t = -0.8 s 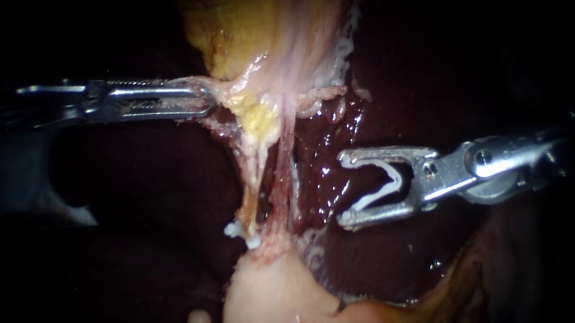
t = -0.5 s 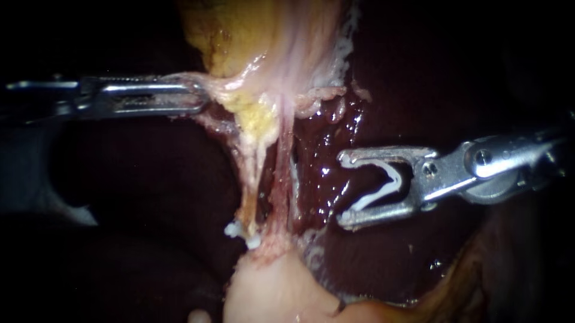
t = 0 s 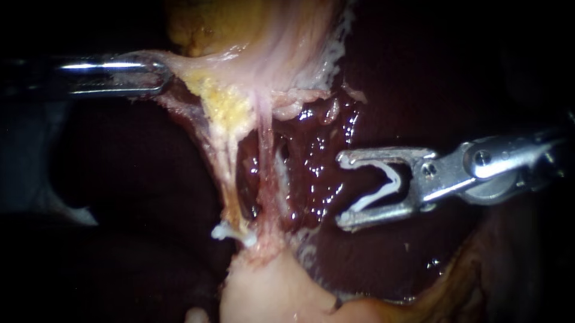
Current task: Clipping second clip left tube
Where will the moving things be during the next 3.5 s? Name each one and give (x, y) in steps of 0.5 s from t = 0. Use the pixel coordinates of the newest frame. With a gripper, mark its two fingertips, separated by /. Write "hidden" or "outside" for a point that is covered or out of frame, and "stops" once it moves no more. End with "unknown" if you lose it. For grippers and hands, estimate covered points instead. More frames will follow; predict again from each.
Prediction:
white surgical clip: (373, 188) (326, 214) (283, 221) (275, 205) (233, 222) (226, 238) (219, 258) (210, 261)
white surgical clip: (234, 234) (234, 234) (234, 235) (230, 233) (229, 236) (226, 244) (218, 258) (214, 264)
gallbladder with attached tubes: (252, 75) (252, 76) (252, 76) (252, 76) (252, 77) (252, 79) (250, 85) (249, 88)
right gripper: (341, 159)/(340, 223) (295, 188)/(293, 250) (255, 198)/(252, 255) (249, 186)/(245, 237) (206, 205)/(204, 256) (197, 219)/(195, 270) (188, 241)/(187, 289) (180, 254)/(179, 280)

